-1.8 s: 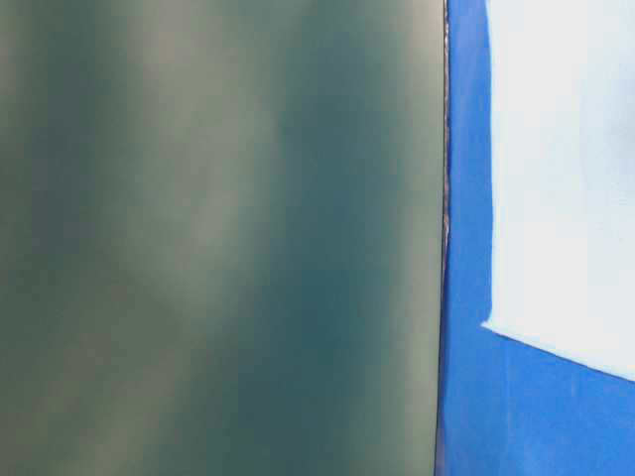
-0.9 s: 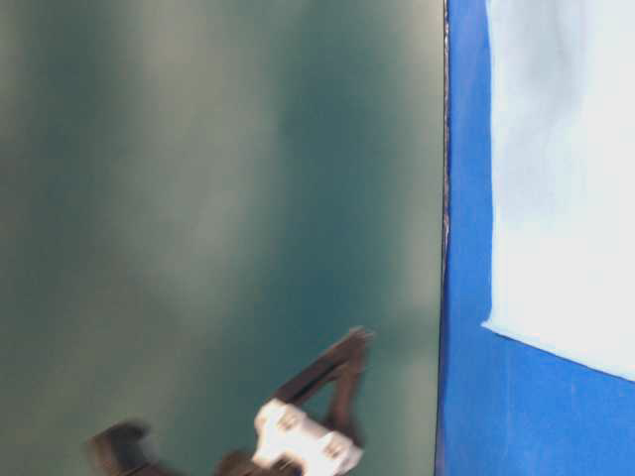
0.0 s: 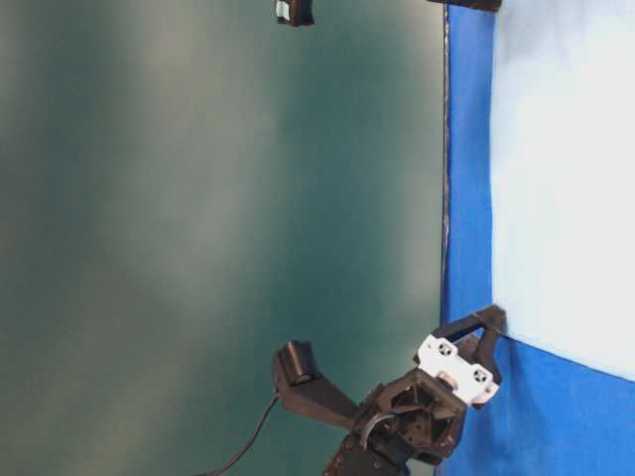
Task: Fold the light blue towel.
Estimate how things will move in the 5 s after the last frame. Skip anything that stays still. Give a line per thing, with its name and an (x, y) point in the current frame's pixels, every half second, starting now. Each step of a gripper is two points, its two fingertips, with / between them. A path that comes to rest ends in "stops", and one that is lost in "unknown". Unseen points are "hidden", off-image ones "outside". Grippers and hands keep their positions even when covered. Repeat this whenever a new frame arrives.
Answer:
light blue towel: (566, 178) (562, 179) (554, 179) (550, 180) (574, 184) (593, 190) stops
left gripper: (496, 307)/(504, 315) (487, 314)/(494, 320) (469, 317)/(476, 324) (466, 324)/(474, 331) (543, 350)/(552, 358) (619, 380)/(623, 390) (633, 384)/(633, 400) (618, 376)/(628, 395) (589, 368)/(615, 383) (560, 360)/(603, 372) (559, 348)/(600, 358)
right gripper: (494, 9)/(500, 5) (484, 8)/(490, 4) (464, 7)/(470, 2) (443, 6)/(449, 1) outside outside outside outside outside outside outside

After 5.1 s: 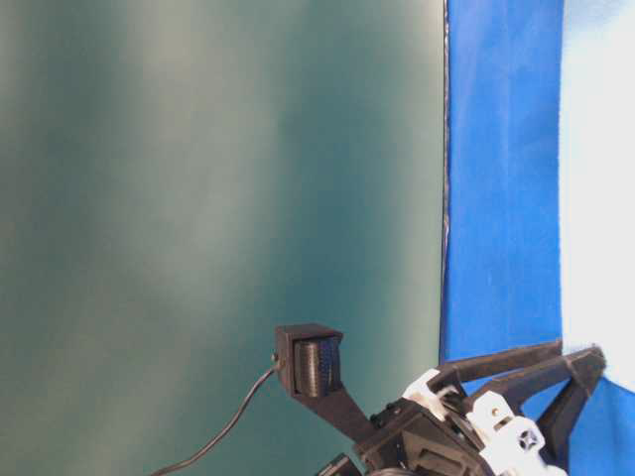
light blue towel: (597, 190) (597, 186) (544, 192) (407, 184) (430, 179) (455, 175) (483, 121) (505, 48) (533, 42) (559, 108) (562, 145)
left gripper: (563, 345)/(601, 354) (582, 348)/(589, 355) (474, 368)/(481, 375) (317, 361)/(326, 368) (333, 290)/(345, 298) (352, 219)/(367, 228) (371, 118)/(388, 128) (391, 19)/(410, 28) (509, 42)/(527, 49) (614, 150)/(621, 161) (590, 239)/(599, 260)
right gripper: outside outside outside outside outside (307, 130)/(314, 126) (309, 125)/(315, 121) (313, 95)/(320, 91) (354, 93)/(361, 88) (393, 175)/(401, 170) (395, 192)/(403, 187)

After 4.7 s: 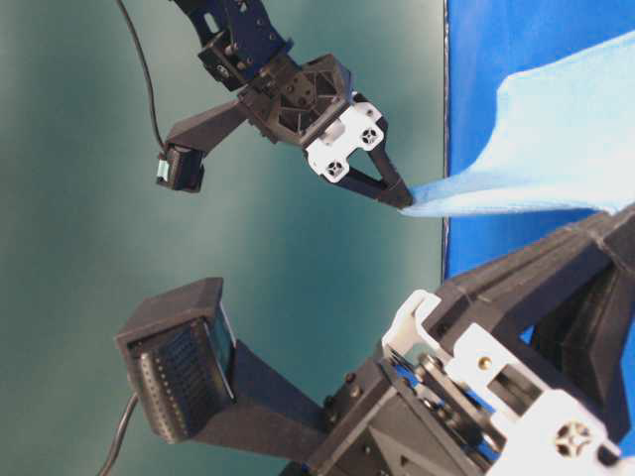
light blue towel: (561, 139) (564, 150) (567, 161) (570, 171) (570, 171) (570, 171) (570, 171) (571, 171) (565, 176) (554, 184) (541, 192)
left gripper: (633, 205)/(633, 217) (558, 264)/(573, 291) (481, 323)/(511, 366) (414, 365)/(455, 417) (392, 338)/(421, 372) (370, 312)/(388, 326) (421, 261)/(430, 267) (490, 241)/(498, 247) (492, 245)/(500, 251) (464, 254)/(472, 260) (433, 264)/(441, 270)
right gripper: (404, 206)/(412, 201) (388, 181)/(396, 177) (372, 156)/(381, 152) (362, 129)/(371, 125) (379, 97)/(388, 92) (396, 64)/(404, 59) (443, 87)/(451, 81) (496, 109)/(503, 103) (493, 115)/(500, 109) (465, 123)/(472, 117) (431, 128)/(438, 122)

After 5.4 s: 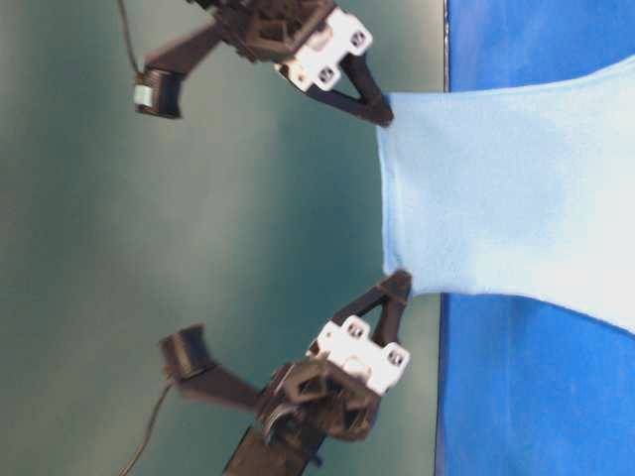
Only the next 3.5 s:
light blue towel: (522, 192) (536, 188) (590, 182) (591, 179) (591, 181) (591, 185) (591, 188) (591, 191)
left gripper: (401, 272)/(410, 278) (436, 284)/(448, 291) (593, 302)/(606, 313) (610, 313)/(633, 316) (563, 312)/(620, 328) outside outside outside
right gripper: (384, 125)/(392, 119) (425, 94)/(433, 87) (575, 72)/(583, 65) (607, 79)/(617, 69) (553, 81)/(587, 74) outside outside outside

